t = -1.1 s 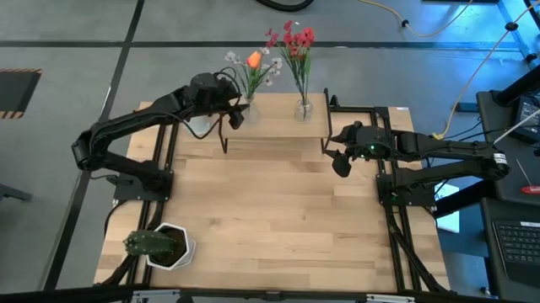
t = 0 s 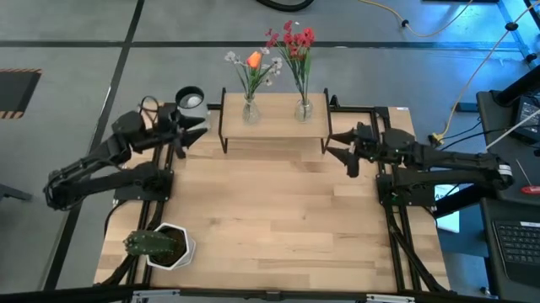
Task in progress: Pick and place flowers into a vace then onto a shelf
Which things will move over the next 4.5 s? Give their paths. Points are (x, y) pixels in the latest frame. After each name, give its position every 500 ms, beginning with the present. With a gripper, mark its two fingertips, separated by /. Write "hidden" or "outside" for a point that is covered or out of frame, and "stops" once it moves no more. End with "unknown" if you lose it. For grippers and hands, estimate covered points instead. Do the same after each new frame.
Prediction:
robot's left gripper: (205, 119)/(208, 128) (196, 127)/(199, 135) (204, 134)/(207, 141) (207, 136)/(210, 143) stops
robot's right gripper: (326, 148)/(329, 136) (337, 150)/(339, 140) (340, 152)/(341, 142) (337, 153)/(339, 143) (344, 150)/(346, 140) (340, 155)/(343, 144) stops

